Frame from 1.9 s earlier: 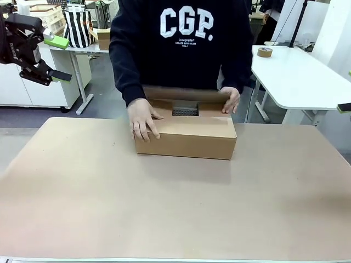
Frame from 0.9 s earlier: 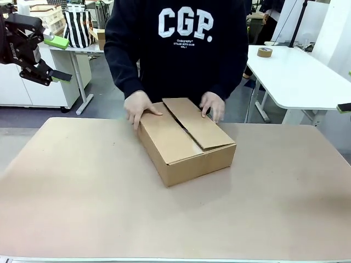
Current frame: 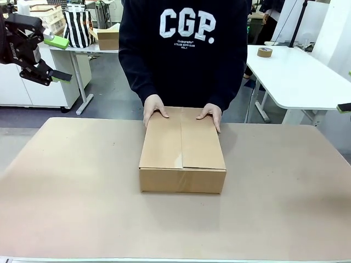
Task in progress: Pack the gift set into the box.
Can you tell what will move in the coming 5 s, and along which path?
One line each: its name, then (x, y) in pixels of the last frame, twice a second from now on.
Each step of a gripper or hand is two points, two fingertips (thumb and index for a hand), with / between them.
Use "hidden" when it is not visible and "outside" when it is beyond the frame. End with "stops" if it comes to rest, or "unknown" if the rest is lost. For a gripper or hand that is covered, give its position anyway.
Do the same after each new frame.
robot's left gripper: (67, 47)/(71, 77) (67, 47)/(71, 77) (67, 47)/(71, 77) (67, 47)/(71, 77) (83, 62)/(82, 83) (123, 84)/(119, 74) (137, 78)/(136, 62) (142, 83)/(142, 65) (154, 114)/(161, 94) (154, 133)/(160, 116) (154, 145)/(159, 131)
robot's right gripper: (340, 109)/outside (340, 109)/outside (340, 109)/outside (340, 109)/outside (318, 96)/(329, 68) (255, 58)/(256, 56) (236, 87)/(227, 98) (232, 81)/(225, 93) (194, 105)/(194, 121) (193, 129)/(195, 145) (201, 130)/(204, 145)

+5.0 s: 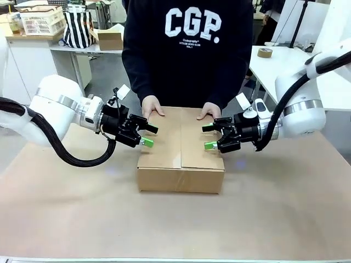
roll of brown packing tape: (265, 52) (265, 52) (265, 52) (265, 52) (265, 52) (265, 52) (265, 52) (265, 52) (264, 53) (241, 54) (217, 55)
hand on the left: (163, 115)/(145, 126) (163, 115)/(145, 126) (163, 115)/(145, 126) (163, 115)/(145, 126) (181, 109)/(171, 116) (198, 102)/(196, 106) (201, 107)/(197, 112) (222, 111)/(214, 117) (215, 102)/(205, 107) (207, 80)/(202, 84) (198, 58)/(198, 60)
hand on the right: (198, 118)/(217, 129) (198, 118)/(217, 128) (198, 118)/(217, 128) (198, 118)/(217, 128) (205, 112)/(218, 123) (213, 106)/(219, 118) (223, 99)/(226, 102) (234, 56)/(239, 59) (259, 54)/(267, 50) (237, 50)/(244, 50) (215, 45)/(220, 49)

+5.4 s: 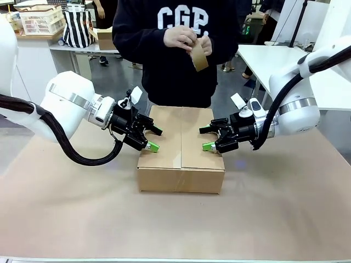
roll of brown packing tape: (198, 56) (194, 62) (191, 66) (194, 66) (198, 62) (200, 59) (199, 62) (199, 64) (198, 66) (196, 67) (195, 69)
hand on the left: (191, 40)/(196, 42) (187, 47)/(190, 48) (184, 49)/(185, 52) (185, 49)/(186, 52) (187, 46)/(189, 48) (188, 42)/(191, 44) (188, 45)/(191, 46) (189, 45)/(191, 47) (188, 47)/(190, 50) (188, 46)/(189, 49) (187, 43)/(188, 45)
hand on the right: (197, 41)/(202, 49) (192, 46)/(197, 54) (189, 47)/(194, 56) (193, 48)/(197, 54) (199, 44)/(201, 52) (205, 39)/(203, 49) (203, 42)/(203, 51) (201, 46)/(202, 53) (199, 49)/(200, 55) (195, 50)/(198, 56) (190, 51)/(196, 57)

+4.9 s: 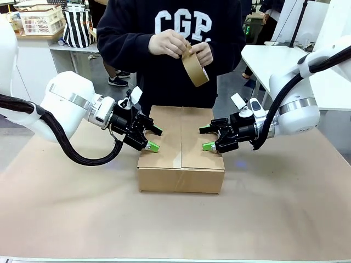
roll of brown packing tape: (195, 69) (195, 67) (191, 70) (187, 73) (184, 84) (183, 97) (183, 110) (183, 114) (183, 116) (183, 116) (183, 111)
hand on the left: (187, 43)/(188, 45) (187, 43)/(189, 45) (186, 48)/(188, 52) (185, 62)/(188, 66) (185, 107)/(188, 111) (185, 142)/(186, 148) (184, 178)/(184, 184) (184, 187)/(181, 192) (185, 188)/(179, 194) (186, 185)/(179, 191) (194, 160)/(183, 175)
hand on the right: (190, 51)/(196, 57) (188, 50)/(197, 55) (188, 52)/(196, 61) (187, 56)/(194, 67) (180, 68)/(190, 80) (179, 83)/(191, 94) (178, 98)/(191, 108) (178, 102)/(192, 112) (179, 104)/(192, 114) (180, 104)/(192, 114) (180, 99)/(190, 109)

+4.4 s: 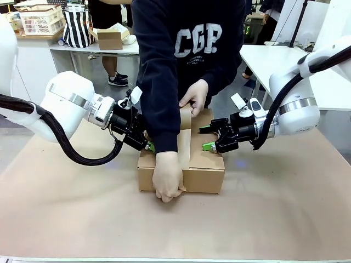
roll of brown packing tape: (183, 117) (183, 112) (183, 108) (182, 98) (182, 88) (182, 92) (183, 98) (183, 103) (184, 105) (185, 106) (187, 106)
hand on the left: (185, 190)/(178, 195) (193, 165)/(182, 178) (200, 141)/(186, 162) (199, 142)/(186, 161) (199, 144)/(186, 161) (197, 136)/(187, 151) (193, 120)/(191, 130) (193, 111)/(196, 117) (196, 108)/(201, 114) (198, 104)/(205, 110) (194, 103)/(203, 109)
hand on the right: (180, 105)/(192, 115) (180, 100)/(190, 110) (180, 94)/(188, 105) (178, 86)/(189, 97) (178, 73)/(188, 84) (178, 80)/(189, 89) (179, 89)/(189, 97) (181, 96)/(190, 103) (185, 98)/(194, 104) (189, 99)/(197, 105) (191, 101)/(199, 106)

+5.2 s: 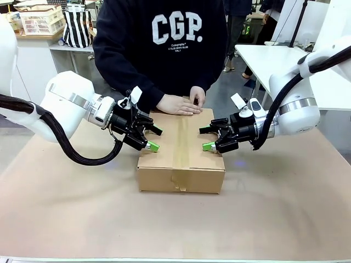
roll of brown packing tape: (188, 107) (196, 110) (203, 111) (210, 111) (217, 109) (224, 108) (229, 106) (228, 104) (219, 110) hidden hidden
hand on the left: (193, 104)/(202, 110) (195, 105)/(201, 110) (192, 108)/(198, 114) (186, 109)/(191, 115) (177, 108)/(178, 115) (167, 106)/(165, 114) (157, 104)/(153, 112) (145, 103)/(143, 110) (151, 105)/(149, 110) outside (145, 119)/(141, 123)
hand on the right: (191, 102)/(200, 107) (199, 106)/(207, 108) (206, 107)/(213, 112) (212, 107)/(219, 113) (218, 104)/(226, 110) (225, 101)/(232, 108) (229, 98)/(237, 104) (230, 95)/(238, 98) (219, 104)/(223, 111) outside (221, 121)/(226, 125)
robot's left gripper: (158, 149)/(163, 134) (158, 149)/(163, 134) (158, 149)/(163, 134) (158, 149)/(163, 134) (158, 149)/(163, 134) (158, 149)/(163, 134) (158, 149)/(163, 134) (158, 149)/(163, 134) (158, 149)/(163, 134) (141, 109)/(149, 106) (72, 97)/(89, 107)
robot's right gripper: (199, 133)/(202, 147) (199, 133)/(202, 147) (199, 133)/(202, 147) (199, 133)/(202, 147) (199, 133)/(202, 147) (199, 133)/(202, 147) (199, 133)/(202, 147) (199, 133)/(202, 147) (199, 133)/(202, 147) (227, 126)/(231, 128) (295, 121)/(310, 111)

